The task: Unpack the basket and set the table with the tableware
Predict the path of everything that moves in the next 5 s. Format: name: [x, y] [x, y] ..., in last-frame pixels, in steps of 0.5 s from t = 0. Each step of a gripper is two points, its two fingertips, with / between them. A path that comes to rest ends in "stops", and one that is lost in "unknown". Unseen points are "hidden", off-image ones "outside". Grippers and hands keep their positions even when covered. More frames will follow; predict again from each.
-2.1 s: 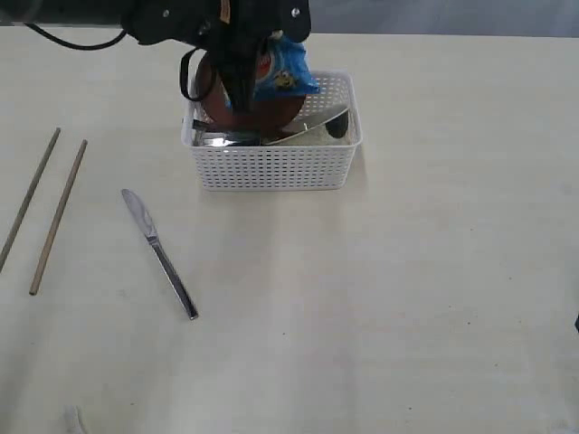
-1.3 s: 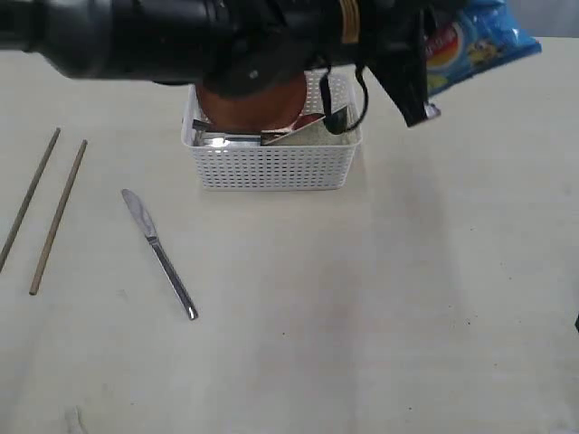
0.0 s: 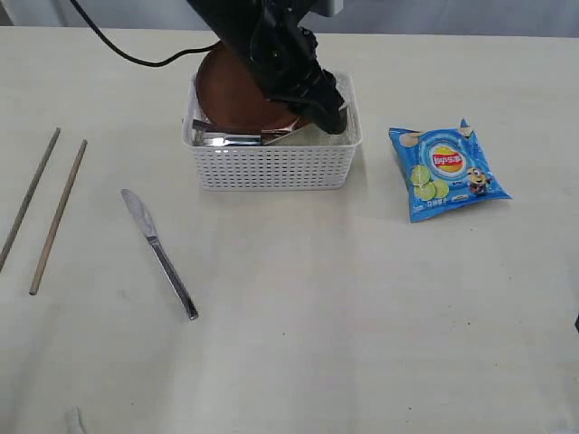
white bowl: [308, 137] [305, 127] [308, 97] [327, 68] [353, 80] [363, 139] [362, 220] [356, 246] [355, 269] stops
metal fork: [246, 130] [239, 126] [229, 112] [170, 123] [100, 149] [93, 149] stops
dark wooden chopstick: [28, 202] [28, 202] [28, 202] [25, 202] [12, 202] [2, 203] stops
brown wooden spoon: [276, 134] hidden hidden [258, 103] [270, 112] [270, 112] hidden hidden hidden hidden [273, 110]
robot's left gripper: [319, 113]/[341, 128] [328, 134]/[330, 135] [333, 100]/[335, 101] [366, 62]/[368, 63] [399, 66]/[401, 68] [393, 158]/[393, 161] [378, 271]/[377, 274] [368, 295]/[367, 299] [355, 289]/[347, 335] [272, 49]/[303, 78] [268, 100]/[293, 133]

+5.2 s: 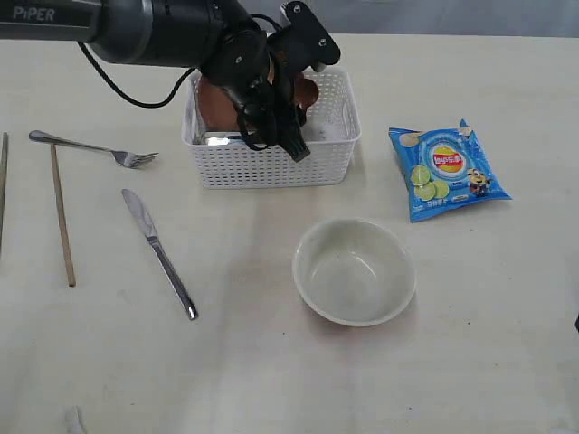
brown wooden spoon: [273, 110] [273, 110] [273, 110] [273, 110] [273, 111] [273, 111] [273, 111] [273, 112] [273, 118] [270, 126] [264, 133]
robot's left gripper: [272, 103]/[295, 136] [284, 118]/[284, 118] [279, 78]/[311, 97] [270, 105]/[285, 127] [276, 111]/[287, 136] [285, 117]/[292, 136] [289, 127]/[289, 127] [284, 108]/[294, 134] [271, 110]/[282, 141] [287, 133]/[289, 139] [291, 105]/[291, 105]

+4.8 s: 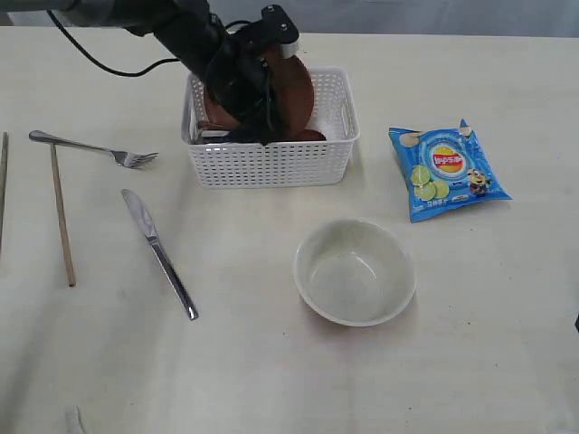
brown plate: [259, 92] [259, 92] [259, 92] [259, 99] [260, 95] [261, 91] [262, 91] [267, 90] [271, 80] [276, 45] [281, 33]
white plastic basket: [271, 128] [271, 128] [271, 128] [271, 134] [272, 131] [273, 128] [276, 126] [284, 122] [290, 118] stops
steel cup: [229, 144] [229, 144] [229, 144] [228, 150] [230, 147] [231, 144] [239, 143] [263, 139] [283, 137] stops
brown wooden spoon: [264, 133] [264, 133] [264, 133] [264, 139] [265, 135] [265, 132] [270, 129] [284, 121] [295, 113] [292, 117] [289, 128]
robot's left gripper: [288, 132]/[288, 132] [274, 97]/[275, 99] [264, 94]/[265, 130] [274, 105]/[272, 138] [260, 123]/[260, 123] [273, 19]/[286, 47] [229, 23]/[257, 36] [231, 58]/[254, 68] [244, 57]/[250, 60] outside outside

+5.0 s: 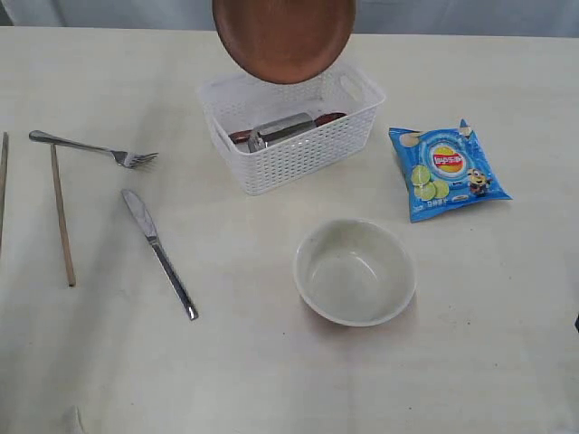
white bowl: [355, 272] [355, 272] [351, 273] [345, 278] [348, 283] stops
brown plate: [284, 18] [248, 217] [251, 236] [261, 181] [267, 171] [264, 191] [277, 154] [282, 170] [307, 166] [320, 168] [324, 175]
white plastic basket: [290, 118] [290, 118] [290, 115] [290, 106] [289, 101] [289, 101] [287, 96] [287, 93] [284, 86] stops
steel cup: [282, 133] [282, 133] [280, 130] [274, 117] [269, 106] [268, 106] [266, 97] [264, 95] [264, 86] stops
brown wooden spoon: [289, 128] [289, 128] [287, 125] [286, 118] [288, 111] [287, 110] [286, 105] [285, 102] [282, 97] stops
robot's left gripper: outside [189, 201]/[197, 201] [214, 215]/[222, 212] [219, 158]/[225, 153] [225, 147]/[231, 142] [217, 176]/[223, 170] [230, 148]/[236, 141] [237, 148]/[244, 143] [248, 155]/[255, 150] [274, 167]/[299, 149] [260, 85]/[278, 85]

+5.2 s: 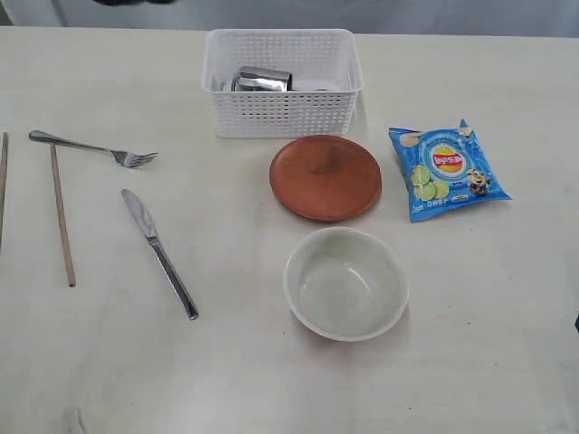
dark wooden chopstick: [2, 203] [2, 203] [2, 203] [2, 201] [2, 199] [1, 198] [6, 201] [14, 203] stops
robot's left gripper: outside outside outside outside outside outside outside/[3, 196] [56, 123]/[90, 129] [154, 204]/[190, 195] [137, 265]/[177, 251] [151, 276]/[182, 265]

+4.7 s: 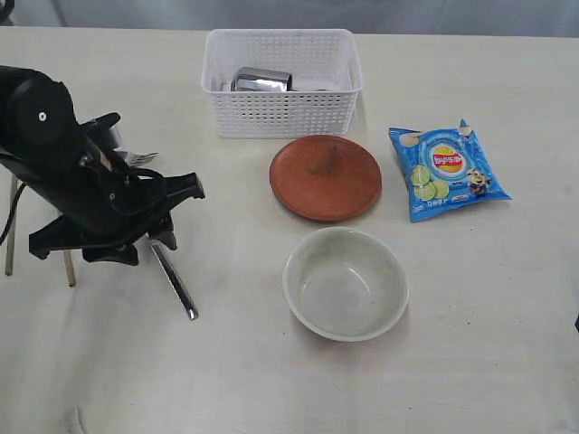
metal knife: [159, 252] [159, 252] [159, 252] [159, 255] [128, 282] [117, 295] [118, 295] [120, 294] stops
robot's left gripper: [141, 261]/[179, 245] [156, 276]/[167, 273] [158, 283]/[194, 268] [154, 293]/[169, 290] [120, 312]/[132, 313] [102, 325]/[121, 325] [121, 257]/[159, 259] [98, 126]/[110, 167] [89, 124]/[85, 154] [88, 127]/[82, 164] [93, 149]/[93, 156]

